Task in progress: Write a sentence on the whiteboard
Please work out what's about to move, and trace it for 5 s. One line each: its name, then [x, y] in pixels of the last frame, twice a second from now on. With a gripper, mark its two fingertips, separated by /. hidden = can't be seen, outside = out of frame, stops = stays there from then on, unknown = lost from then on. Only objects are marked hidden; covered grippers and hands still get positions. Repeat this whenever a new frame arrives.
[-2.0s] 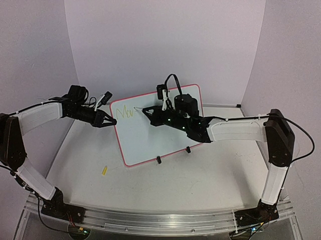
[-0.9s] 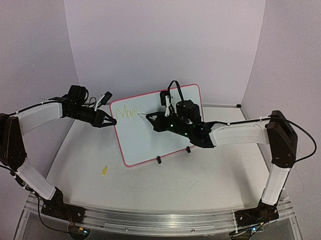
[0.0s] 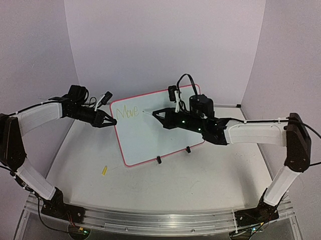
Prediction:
white marker pen: [154, 115] [162, 107] [160, 106] [157, 103] [156, 108] [157, 118] [156, 115] [156, 113] [156, 112] [159, 111] [163, 111]
right gripper: [152, 115]/[153, 112] [161, 107]/[162, 104] [158, 106]/[159, 104] [156, 103]/[157, 101] [155, 109]/[156, 107] [155, 119]/[156, 116] [155, 116]/[156, 113] [154, 113]/[155, 111] [154, 112]/[155, 110] [158, 112]/[159, 109] [161, 112]/[162, 109]

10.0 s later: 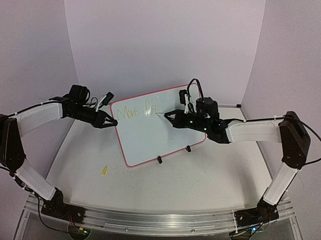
white marker pen: [166, 116] [166, 112] [167, 109] [167, 109] [172, 107] [171, 111] [170, 107] [170, 110] [171, 110] [172, 109] [173, 112]
right gripper: [164, 116]/[165, 113] [165, 112]/[166, 110] [166, 110]/[167, 107] [166, 110]/[167, 107] [171, 107]/[172, 105] [169, 111]/[170, 109] [168, 108]/[169, 106] [168, 111]/[169, 109] [169, 111]/[170, 109] [169, 110]/[170, 107] [171, 112]/[172, 110]

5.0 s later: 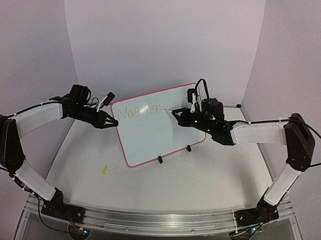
white marker pen: [173, 112] [174, 108] [174, 106] [179, 106] [178, 107] [177, 107] [176, 110] [178, 110] [178, 106] [178, 109] [180, 107]
right gripper: [172, 113]/[173, 110] [172, 109]/[173, 107] [172, 106]/[173, 104] [177, 107]/[179, 104] [176, 107]/[178, 105] [176, 107]/[177, 105] [175, 111]/[176, 108] [176, 110]/[177, 108] [176, 107]/[177, 104] [177, 110]/[178, 108] [179, 108]/[180, 105]

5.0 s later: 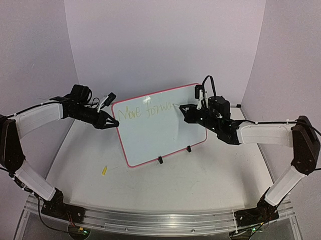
white marker pen: [181, 107] [179, 104] [179, 104] [181, 108] [181, 108] [181, 107] [183, 105] stops
right gripper: [179, 108]/[180, 106] [178, 104]/[179, 102] [178, 105]/[179, 103] [179, 109]/[180, 107] [180, 108]/[181, 106] [180, 107]/[181, 105] [182, 106]/[183, 103] [186, 105]/[187, 103] stops

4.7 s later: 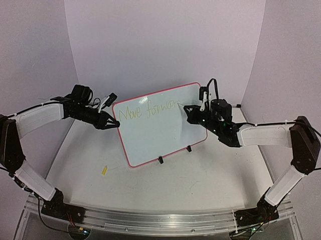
white marker pen: [185, 107] [186, 105] [187, 104] [187, 106] [187, 107] [188, 107] [195, 103] [177, 114] [152, 128] [137, 136] [136, 138]
right gripper: [184, 108]/[185, 106] [185, 105]/[186, 103] [185, 105]/[187, 103] [185, 106]/[187, 104] [185, 108]/[187, 105] [187, 109]/[188, 106] [194, 104]/[195, 101] [175, 114]/[177, 112] [150, 128]/[152, 126] [135, 137]/[136, 135] [134, 139]/[135, 137]

